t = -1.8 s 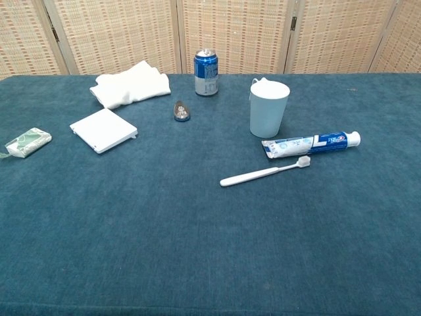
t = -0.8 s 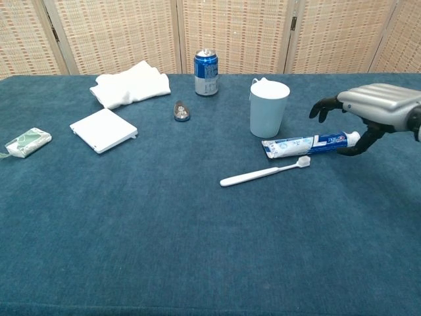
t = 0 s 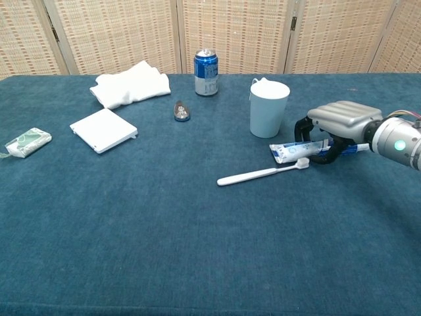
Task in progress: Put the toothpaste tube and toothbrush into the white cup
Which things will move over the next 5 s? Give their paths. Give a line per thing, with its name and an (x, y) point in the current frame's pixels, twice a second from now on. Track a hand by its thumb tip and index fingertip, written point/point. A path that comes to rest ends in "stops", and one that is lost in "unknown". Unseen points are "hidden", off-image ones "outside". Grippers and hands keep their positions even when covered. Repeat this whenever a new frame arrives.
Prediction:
blue and white toothpaste tube: (318, 149) (345, 144) (319, 94) (287, 41) (269, 35) (266, 51) (265, 67) (263, 79) (263, 85) stops
right robot hand: (310, 159)/(306, 141) (334, 149)/(332, 133) (314, 90)/(318, 73) (286, 23)/(293, 13) (268, 21)/(275, 11) (266, 41)/(272, 31) (265, 59)/(270, 49) (262, 71)/(268, 55) (266, 69)/(273, 45) (286, 58)/(289, 34) (320, 82)/(314, 66)

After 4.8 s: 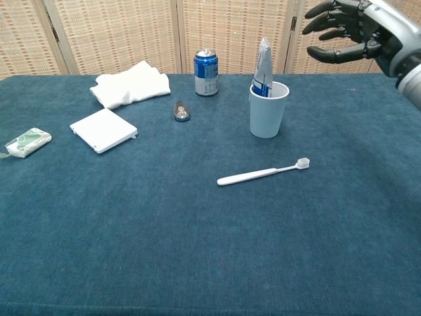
white toothbrush: (263, 173) (263, 173) (263, 173) (263, 173) (263, 173) (261, 174) (270, 175) (289, 170) (285, 173) (284, 174) (281, 174)
right robot hand: (309, 50)/(303, 32) (324, 126)/(315, 110) (287, 174)/(272, 153) (278, 178)/(265, 160) (252, 166)/(243, 170) (244, 169)/(237, 179) (274, 180)/(266, 189) (315, 173)/(306, 180) (314, 157)/(303, 155) (291, 155)/(279, 163) (279, 154)/(267, 166)

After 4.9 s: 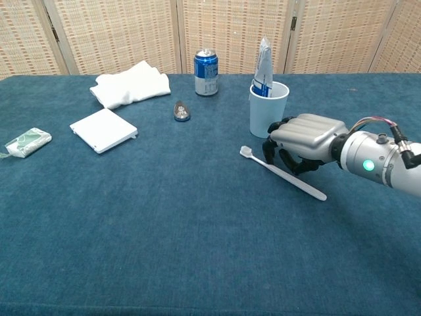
white toothbrush: (283, 174) (274, 176) (274, 176) (274, 176) (274, 176) (270, 175) (279, 129) (305, 53) (301, 35) (289, 38) (285, 47)
right robot hand: (281, 152)/(270, 164) (269, 163)/(256, 174) (275, 174)/(266, 161) (278, 183)/(267, 170) (277, 184)/(270, 174) (271, 181)/(266, 174) (276, 134)/(271, 124) (306, 60)/(302, 52) (301, 40)/(297, 34) (289, 39)/(285, 38) (285, 45)/(281, 44)

